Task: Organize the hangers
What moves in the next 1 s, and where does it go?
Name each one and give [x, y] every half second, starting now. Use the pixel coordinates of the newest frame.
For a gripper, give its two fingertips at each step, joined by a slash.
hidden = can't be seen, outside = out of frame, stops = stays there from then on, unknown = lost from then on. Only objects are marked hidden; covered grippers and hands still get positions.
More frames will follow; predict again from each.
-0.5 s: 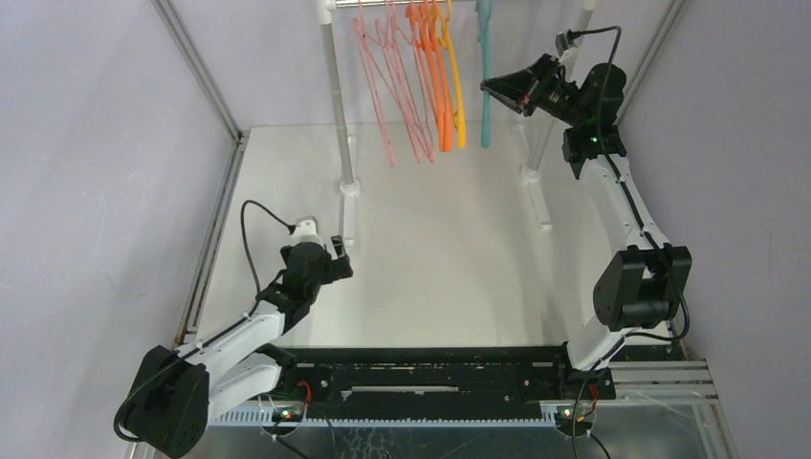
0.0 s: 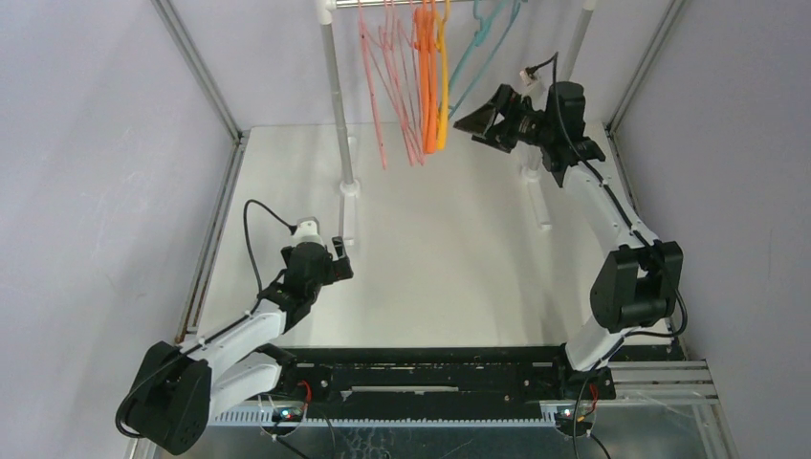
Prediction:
teal plastic hanger: [483, 56] [465, 68] [475, 68]
robot's right gripper: [455, 125]/[472, 136] [478, 192]/[509, 192] [498, 231]/[530, 231]

